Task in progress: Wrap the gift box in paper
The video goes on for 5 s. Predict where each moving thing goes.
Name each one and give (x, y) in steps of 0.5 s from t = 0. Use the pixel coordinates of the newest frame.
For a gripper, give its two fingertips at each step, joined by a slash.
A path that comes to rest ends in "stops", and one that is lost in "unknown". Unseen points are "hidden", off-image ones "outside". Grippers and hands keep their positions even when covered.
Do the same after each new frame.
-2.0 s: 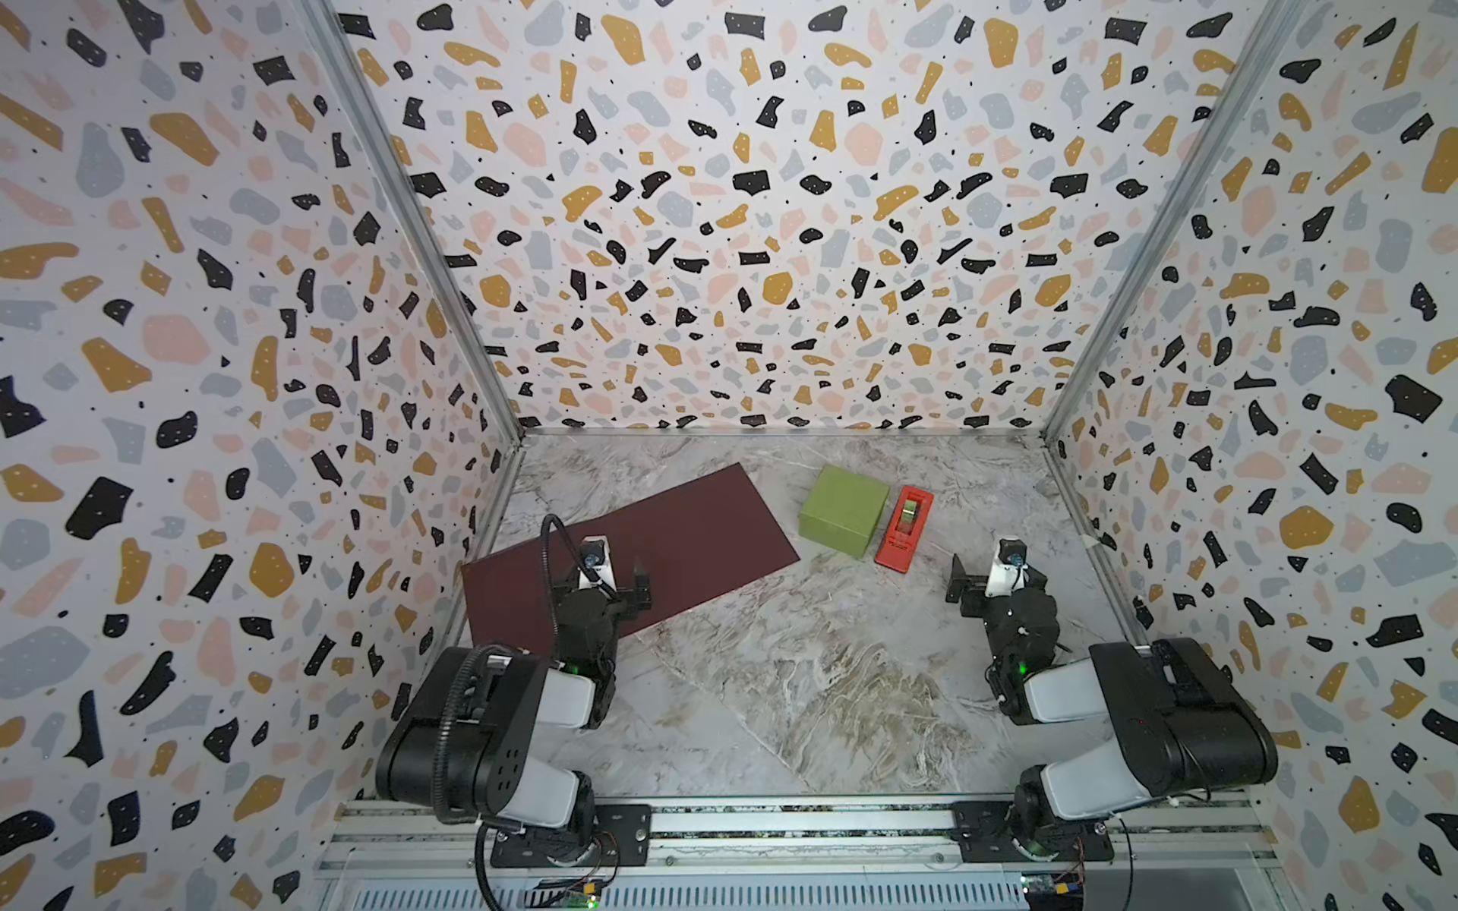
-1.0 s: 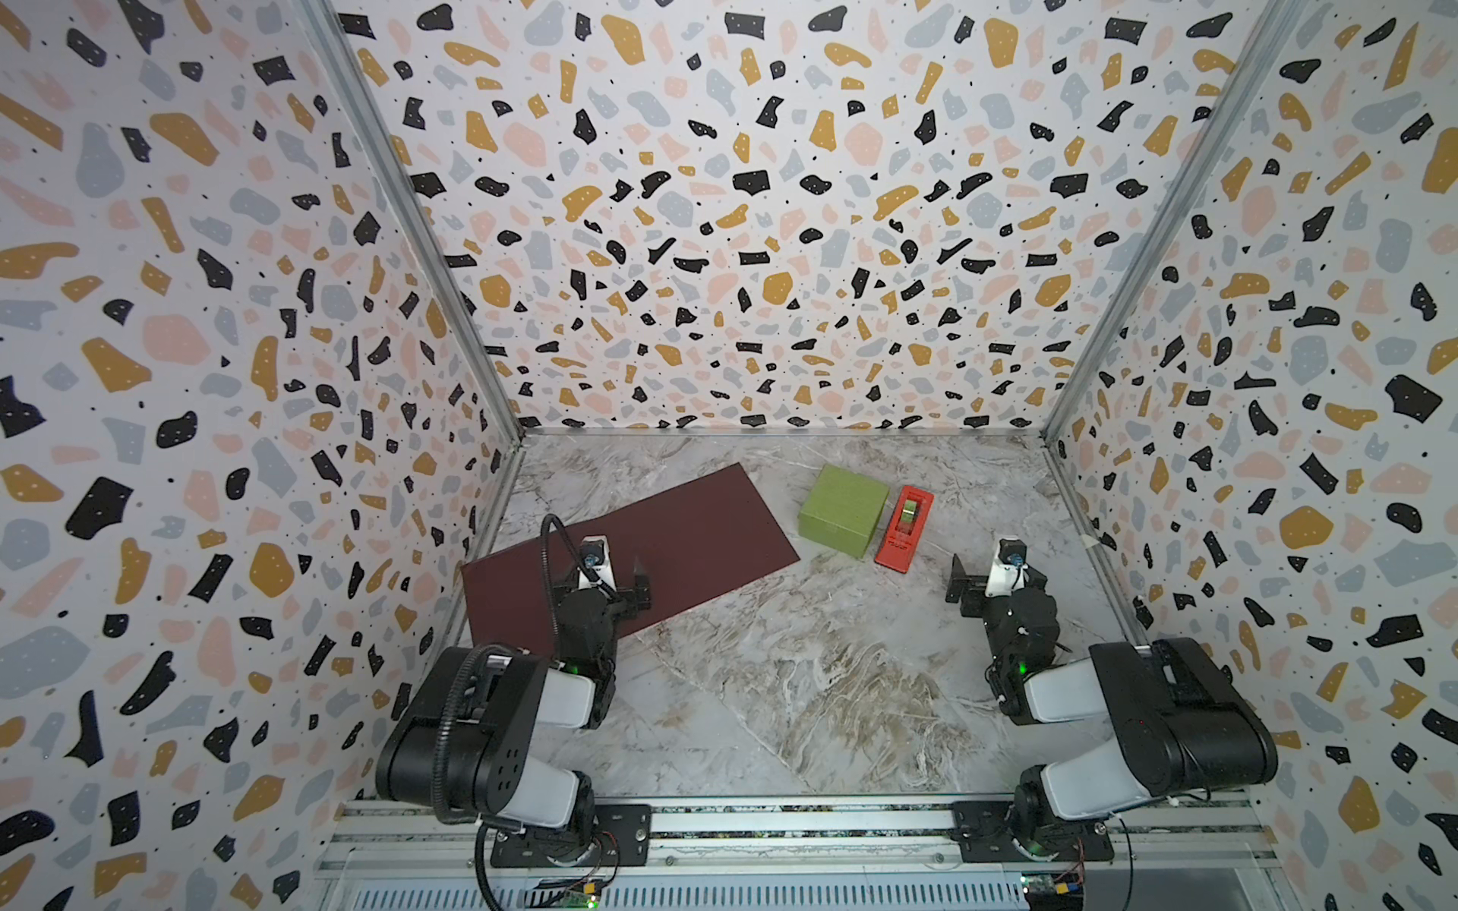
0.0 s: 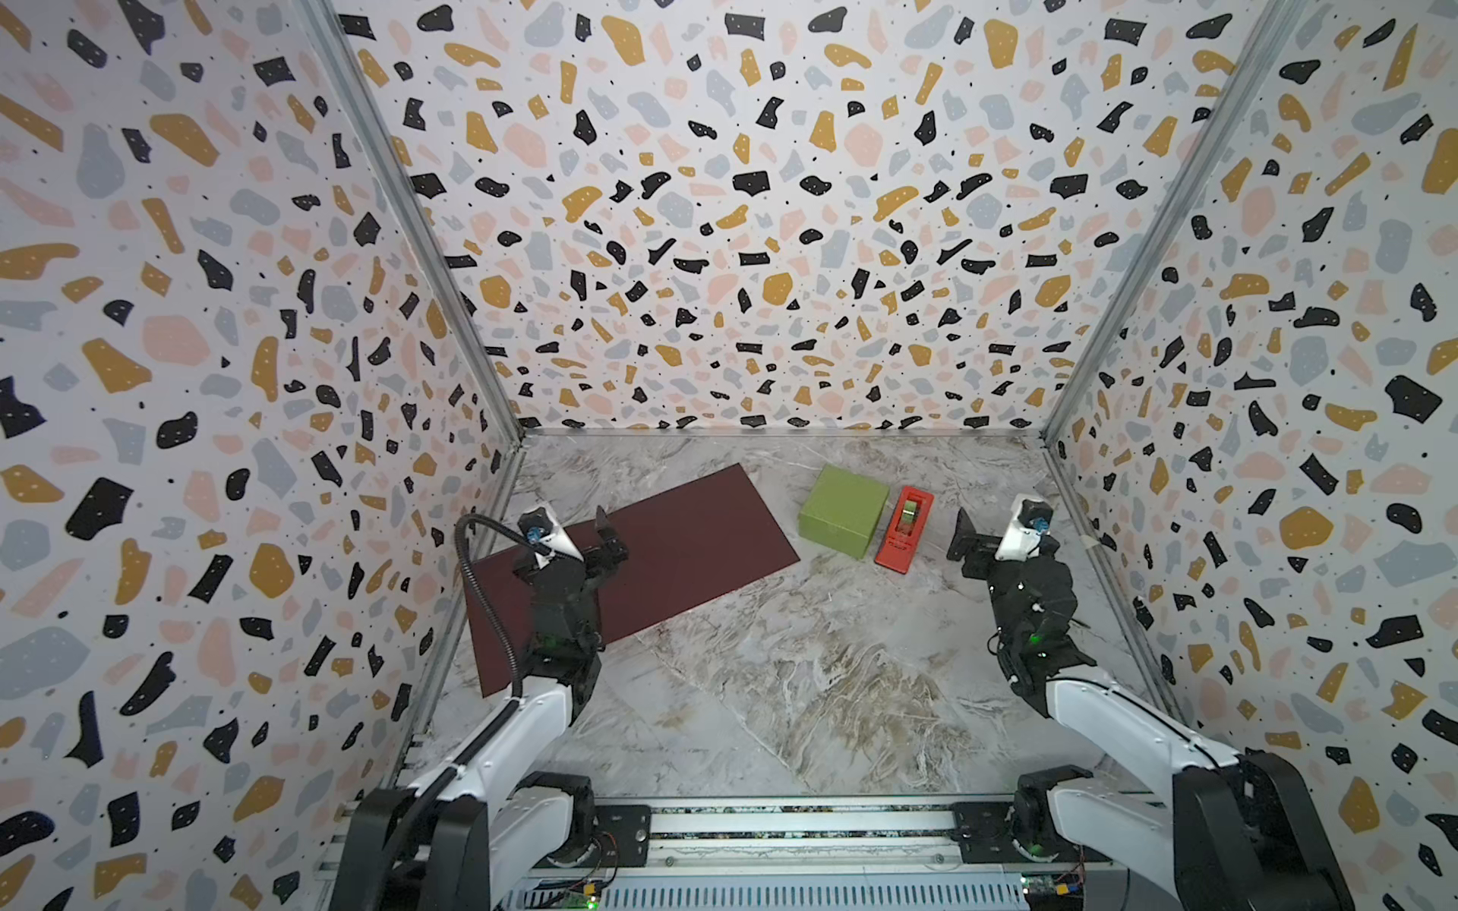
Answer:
dark red wrapping paper: (624, 569) (624, 569) (629, 567) (647, 616) (666, 664) (670, 674) (697, 674) (768, 674) (791, 670) stops
left gripper: (517, 540)/(601, 510) (674, 526)/(693, 556) (727, 522)/(738, 551) (747, 572)/(749, 604) (768, 623)/(761, 657) (703, 617)/(707, 651) (729, 640)/(727, 676) (797, 640)/(791, 676) (820, 635)/(813, 672) (799, 566)/(795, 603) (769, 555)/(768, 594)
right gripper: (961, 508)/(1050, 531) (793, 585)/(809, 617) (820, 576)/(834, 608) (819, 599)/(840, 629) (818, 622)/(846, 649) (792, 655)/(817, 674) (827, 679)/(852, 697) (893, 656)/(916, 688) (893, 638)/(918, 663) (868, 535)/(884, 557) (848, 507)/(860, 526)

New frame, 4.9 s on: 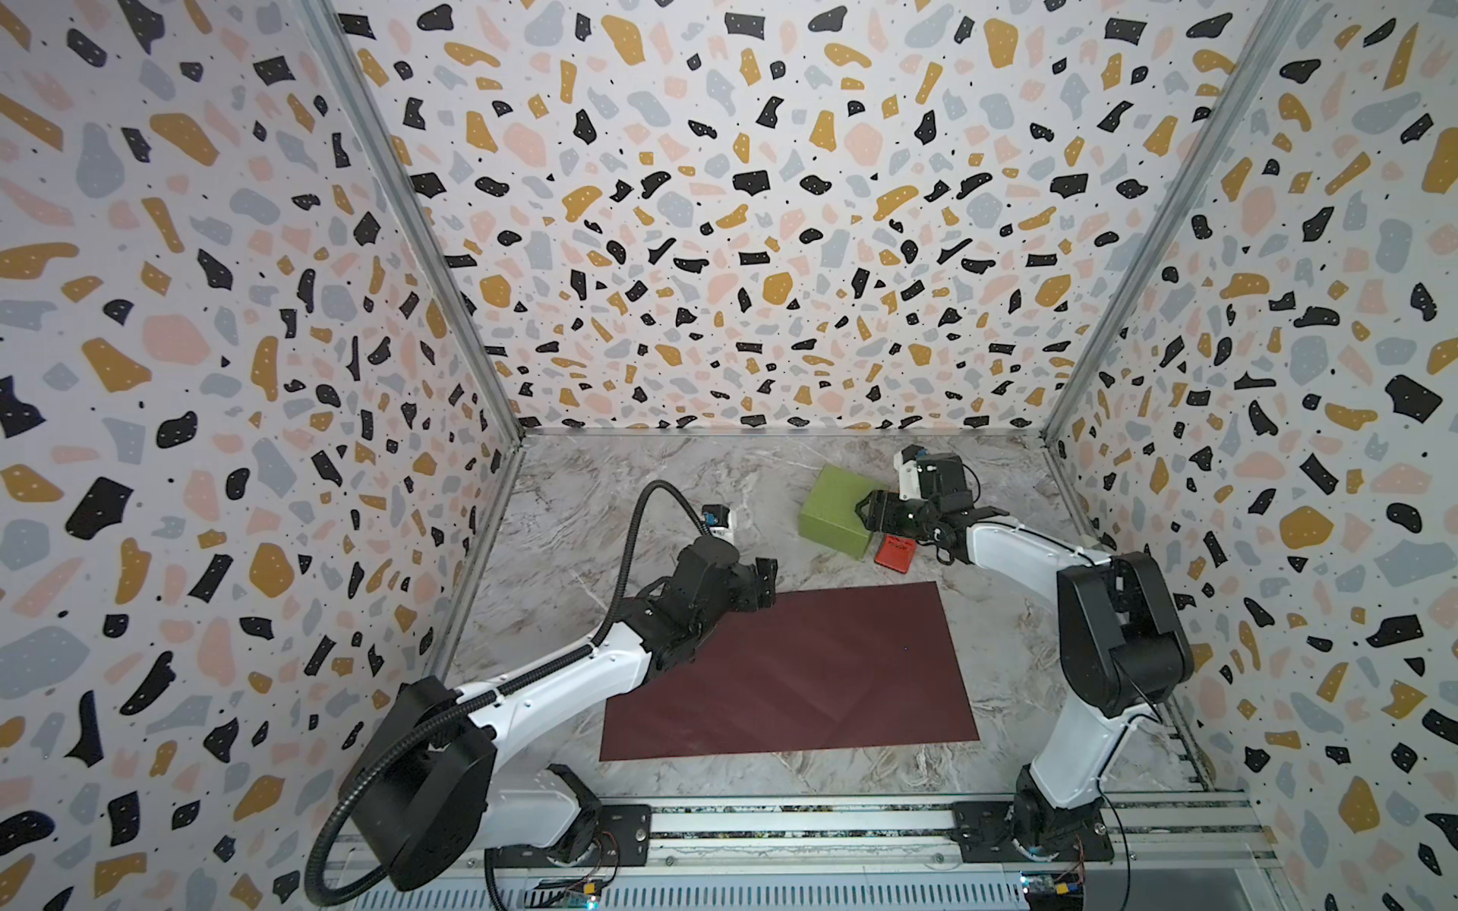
green gift box: (843, 510) (806, 503) (795, 505) (783, 514) (775, 522) (780, 530) (789, 549) (799, 579) (798, 623) (792, 645) (790, 649)
left gripper: (777, 560)/(774, 599) (738, 533)/(743, 572) (759, 494)/(762, 524) (764, 496)/(770, 520) (757, 509)/(767, 529) (758, 510)/(769, 527) (774, 531)/(783, 545) (784, 564)/(794, 578) (785, 605)/(796, 619) (781, 614)/(790, 627) (777, 619)/(788, 632)
right gripper: (857, 506)/(868, 526) (816, 510)/(829, 526) (814, 502)/(828, 518) (800, 512)/(816, 526) (787, 518)/(805, 530) (793, 514)/(810, 527) (804, 535)/(820, 547) (813, 556)/(829, 570) (812, 599)/(828, 615) (808, 639)/(822, 652) (804, 645)/(818, 657)

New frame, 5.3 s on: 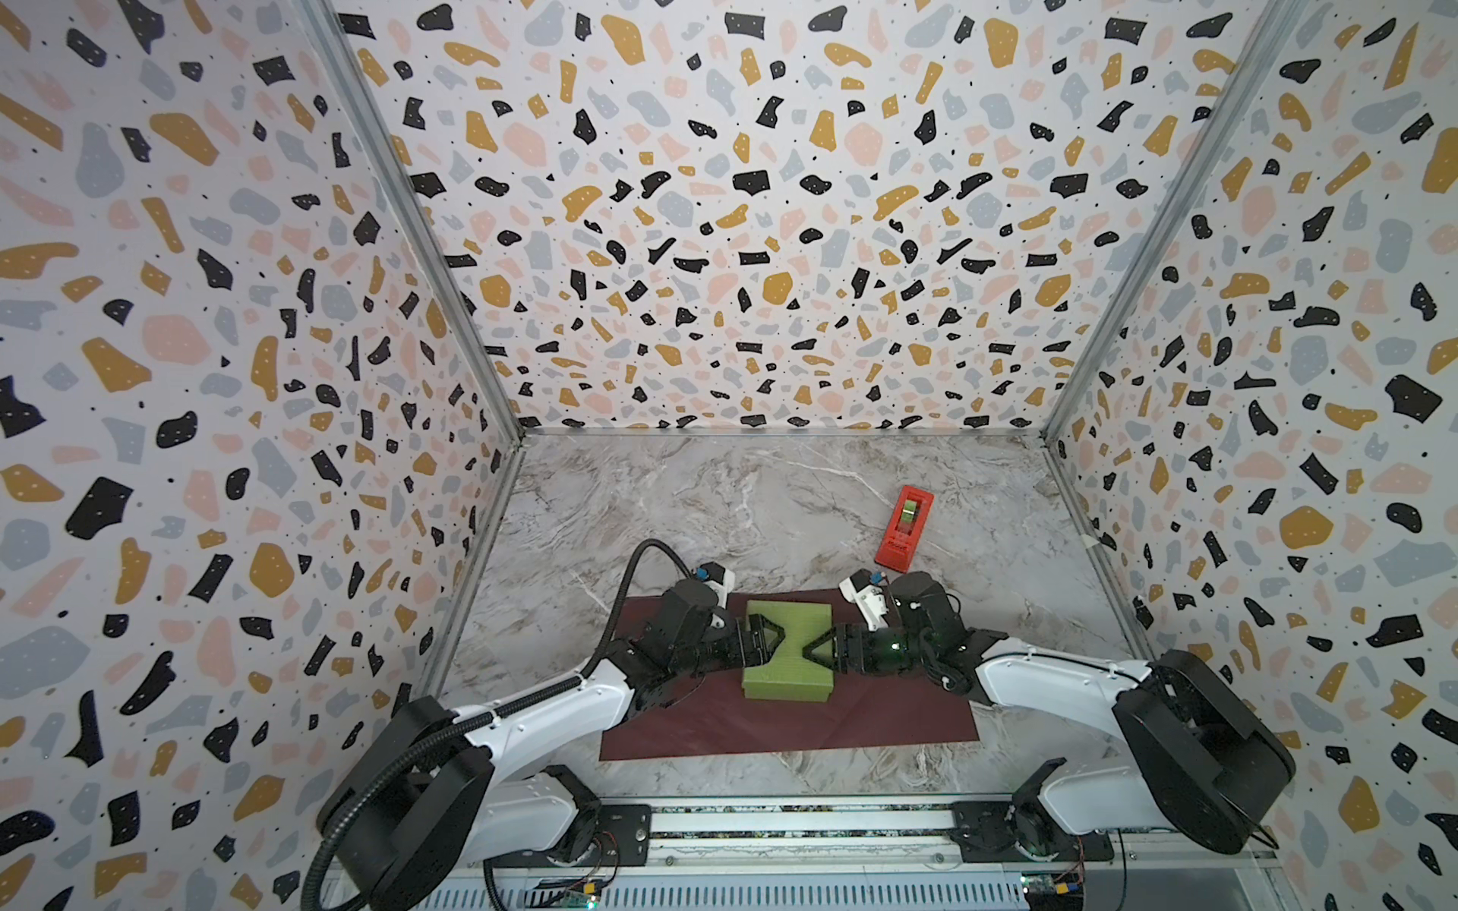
left gripper: (774, 622)/(786, 635) (772, 624)/(781, 638) (770, 626)/(782, 640) (772, 627)/(783, 640) (768, 622)/(776, 635) (760, 598)/(764, 607) (766, 592)/(773, 601) (764, 614)/(773, 624) (769, 621)/(778, 632) (774, 619)/(783, 630) (772, 610)/(779, 619)
right gripper: (802, 649)/(816, 660) (797, 647)/(811, 658) (798, 642)/(812, 654) (819, 625)/(833, 640) (860, 607)/(876, 626) (904, 625)/(917, 647) (929, 656)/(942, 675) (932, 665)/(946, 685) (929, 665)/(943, 684) (928, 669)/(941, 687) (930, 687)/(941, 702)

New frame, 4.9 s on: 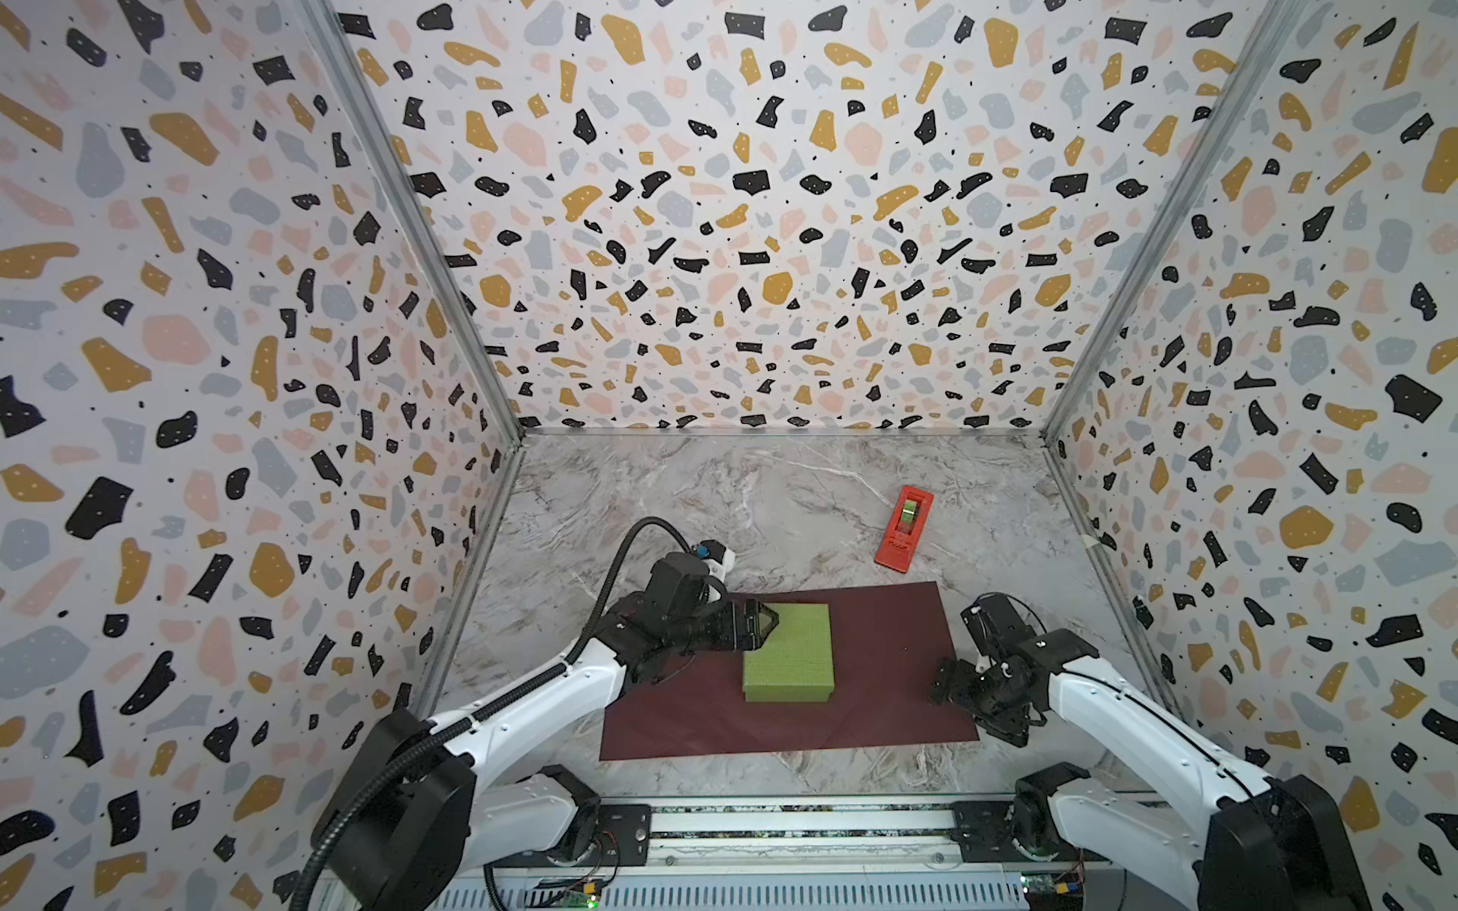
dark red wrapping paper: (786, 670) (786, 670) (781, 670) (774, 667) (775, 667) (778, 668) (781, 670) (771, 669) (754, 667) (740, 665) (738, 665)
left gripper: (772, 610)/(779, 619) (770, 608)/(779, 617) (770, 608)/(779, 617) (770, 608)/(779, 617) (770, 608)/(779, 617) (770, 606)/(777, 615) (770, 606)/(777, 615) (776, 601)/(784, 611) (786, 592)/(795, 604) (816, 583)/(827, 597) (822, 576)/(834, 594)
right gripper: (932, 686)/(943, 701) (920, 695)/(934, 706) (900, 674)/(916, 688) (891, 654)/(909, 676) (891, 655)/(909, 678) (897, 655)/(915, 680) (918, 671)/(936, 693) (909, 666)/(923, 689) (879, 651)/(891, 679) (841, 665)/(852, 690) (822, 672)/(834, 695)

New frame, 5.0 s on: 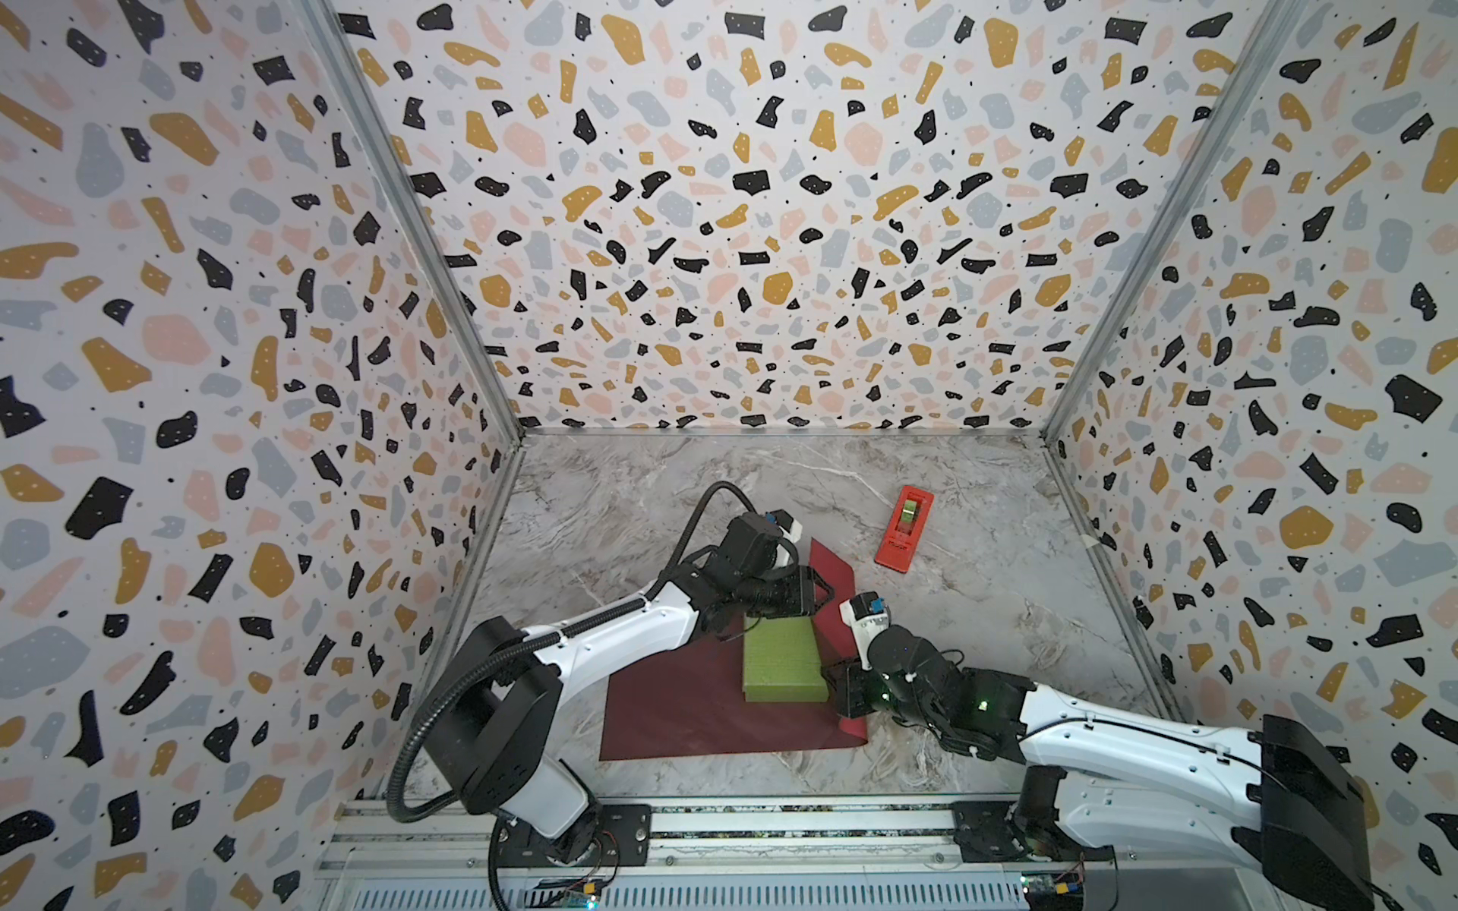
left gripper: (822, 576)/(834, 594) (814, 579)/(821, 599) (809, 583)/(814, 602) (799, 589)/(806, 606) (777, 596)/(786, 610) (765, 601)/(774, 612) (759, 605)/(767, 616) (753, 608)/(760, 619) stops
right gripper: (822, 672)/(834, 695) (815, 670)/(830, 695) (808, 670)/(831, 699) (813, 650)/(843, 685) (821, 623)/(847, 652) (811, 627)/(834, 650) (806, 633)/(827, 653) (801, 638)/(822, 656) stops

